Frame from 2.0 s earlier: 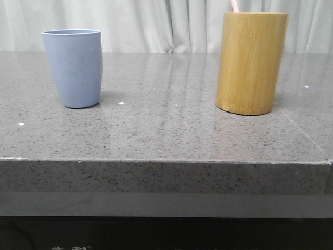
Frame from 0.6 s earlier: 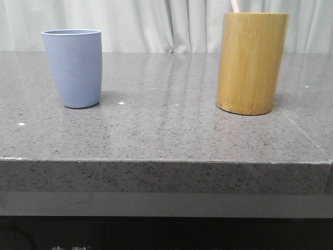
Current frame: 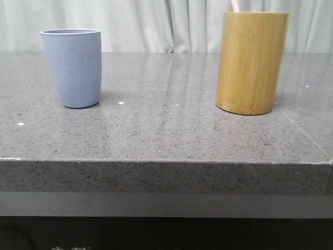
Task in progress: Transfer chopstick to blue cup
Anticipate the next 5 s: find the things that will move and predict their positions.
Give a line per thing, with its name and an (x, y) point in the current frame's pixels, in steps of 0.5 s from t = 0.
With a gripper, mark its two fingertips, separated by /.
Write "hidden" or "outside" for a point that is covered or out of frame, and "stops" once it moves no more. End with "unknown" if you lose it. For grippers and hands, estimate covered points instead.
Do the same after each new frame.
blue cup: (74, 68) (74, 68) (74, 68) (74, 68) (74, 68) (74, 68) (75, 66) (91, 60) (149, 63) (173, 67) (174, 70)
black gripper: outside outside outside outside outside outside (114, 56)/(84, 52) (118, 50)/(107, 47) (177, 51)/(165, 49) (203, 52)/(185, 50) outside

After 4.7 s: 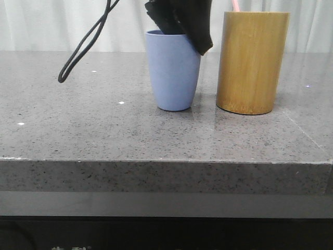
pink chopstick: (238, 20) (238, 20) (238, 20) (238, 20) (238, 20) (238, 20) (238, 20) (240, 16) (245, 8) hidden (184, 3)

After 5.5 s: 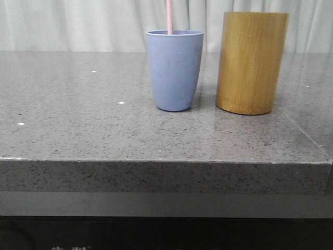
pink chopstick: (169, 15) (166, 19) (163, 23) stops

